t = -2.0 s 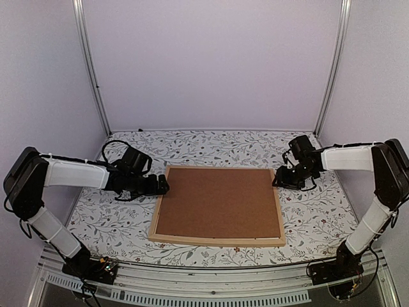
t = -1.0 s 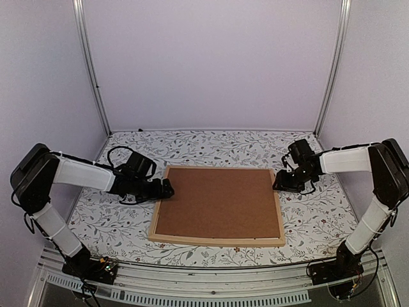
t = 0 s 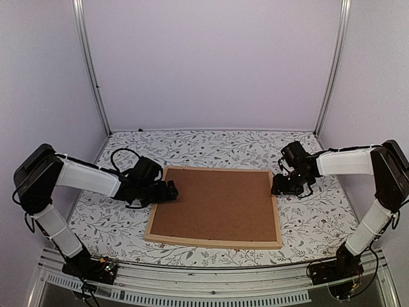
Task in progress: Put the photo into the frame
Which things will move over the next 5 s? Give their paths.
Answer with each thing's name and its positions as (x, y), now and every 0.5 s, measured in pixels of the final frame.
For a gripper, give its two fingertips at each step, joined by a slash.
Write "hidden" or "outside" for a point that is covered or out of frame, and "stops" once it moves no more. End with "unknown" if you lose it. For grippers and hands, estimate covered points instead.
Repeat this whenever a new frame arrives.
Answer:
robot's left gripper: (157, 199)/(178, 194) (157, 198)/(179, 195) (157, 199)/(180, 196) (156, 198)/(180, 196) (156, 199)/(180, 198) (157, 199)/(181, 199) (157, 198)/(181, 198) (156, 198)/(180, 198) (152, 197)/(177, 197) (148, 182)/(171, 180) (148, 182)/(170, 179)
robot's right gripper: (270, 193)/(282, 193) (269, 193)/(282, 192) (269, 194)/(282, 192) (269, 193)/(283, 190) (265, 192)/(278, 190) (270, 204)/(284, 203) (269, 215)/(281, 216) (268, 216)/(278, 216) (263, 212)/(277, 212) (270, 185)/(285, 187) (265, 169)/(277, 172)

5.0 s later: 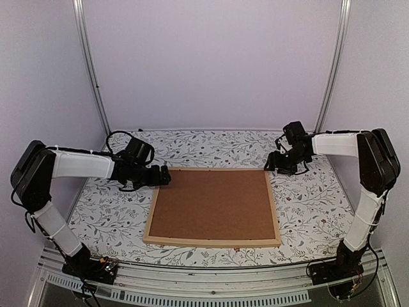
robot's left gripper: (148, 182)/(170, 179) (148, 184)/(169, 180) (150, 186)/(170, 183) (154, 188)/(173, 184) (156, 187)/(173, 182) (156, 187)/(173, 184) (155, 187)/(173, 185) (152, 189)/(174, 189) (160, 183)/(181, 181) (157, 183)/(179, 182) (155, 188)/(177, 187)
robot's right gripper: (265, 169)/(277, 172) (265, 174)/(277, 177) (268, 175)/(279, 177) (263, 177)/(274, 179) (261, 177)/(274, 178) (259, 177)/(272, 175) (259, 177)/(272, 173) (260, 178)/(274, 176) (254, 176)/(266, 177) (261, 176)/(273, 179) (262, 179)/(271, 182)

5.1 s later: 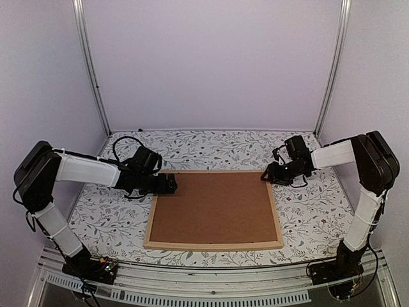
wooden picture frame: (213, 210) (213, 210) (212, 210) (210, 209) (210, 210) (210, 210) (208, 209) (207, 209) stops
brown backing board: (213, 209) (213, 209) (212, 208) (210, 207) (210, 208) (210, 209) (208, 208) (207, 207) stops
robot's left gripper: (155, 188)/(177, 187) (156, 189)/(176, 186) (156, 189)/(176, 186) (154, 188)/(175, 185) (150, 191)/(173, 189) (151, 192)/(174, 191) (153, 196)/(175, 195) (151, 195)/(173, 193) (146, 198)/(167, 195) stops
robot's right gripper: (262, 180)/(270, 182) (261, 181)/(268, 182) (260, 183)/(267, 183) (254, 181)/(266, 182) (264, 186)/(279, 186) (271, 196)/(285, 196) (267, 199)/(280, 199) (263, 197)/(277, 198) (259, 196)/(273, 196) stops

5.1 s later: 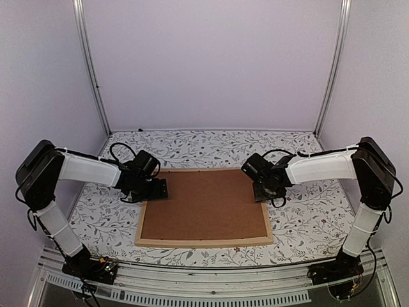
wooden picture frame: (204, 207) (204, 207) (204, 208) (206, 212) (211, 215) (211, 215) (211, 215) (208, 214) stops
brown backing board: (204, 205) (204, 205) (204, 207) (206, 210) (211, 213) (211, 213) (211, 213) (208, 212) stops
robot's right gripper: (257, 197)/(271, 194) (256, 198)/(270, 193) (257, 196)/(273, 194) (261, 204)/(277, 202) (256, 211)/(273, 209) (275, 225)/(291, 224) (275, 231)/(290, 230) (269, 232)/(284, 232) (267, 231)/(283, 231) (267, 232)/(283, 229) (267, 232)/(282, 227)

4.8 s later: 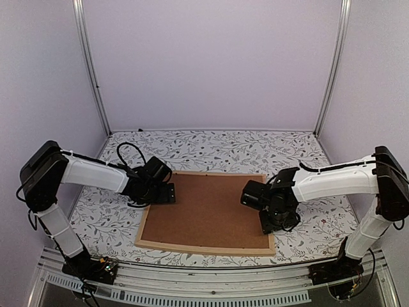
wooden picture frame: (207, 213) (207, 213) (207, 212) (210, 213) (217, 215) (217, 215) (217, 215) (216, 214) stops
brown backing board: (207, 211) (207, 211) (207, 210) (210, 211) (217, 213) (217, 213) (217, 213) (216, 212) stops
robot's left gripper: (152, 200)/(175, 197) (152, 198)/(175, 196) (151, 197)/(175, 196) (153, 199)/(177, 200) (158, 202)/(182, 204) (158, 202)/(182, 204) (158, 202)/(182, 204) (157, 203)/(182, 204) (155, 202)/(179, 203) stops
robot's right gripper: (267, 232)/(282, 227) (267, 232)/(282, 226) (268, 230)/(285, 225) (263, 208)/(280, 207) (268, 184)/(283, 186) (271, 195)/(283, 198) (271, 197)/(277, 199) (270, 198)/(275, 199) (265, 194)/(273, 195) (268, 187)/(279, 189) (265, 183)/(276, 185)

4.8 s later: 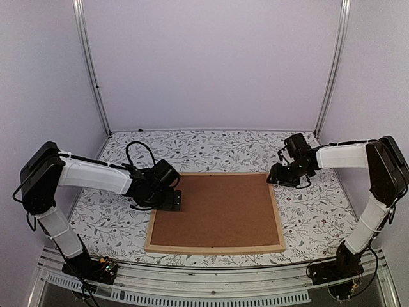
robot's left gripper: (154, 202)/(179, 203) (154, 201)/(178, 203) (153, 202)/(177, 203) (153, 202)/(176, 204) (152, 202)/(177, 203) (152, 197)/(175, 197) (148, 189)/(166, 188) (152, 194)/(161, 193) (155, 192)/(159, 191) (155, 191)/(158, 190) (151, 195)/(163, 189)
robot's right gripper: (267, 181)/(279, 184) (264, 183)/(271, 185) (262, 182)/(267, 183) (257, 184)/(263, 184) (256, 184)/(265, 184) (268, 197)/(282, 196) (268, 203)/(282, 202) (268, 203)/(282, 202) (267, 203)/(280, 203) stops

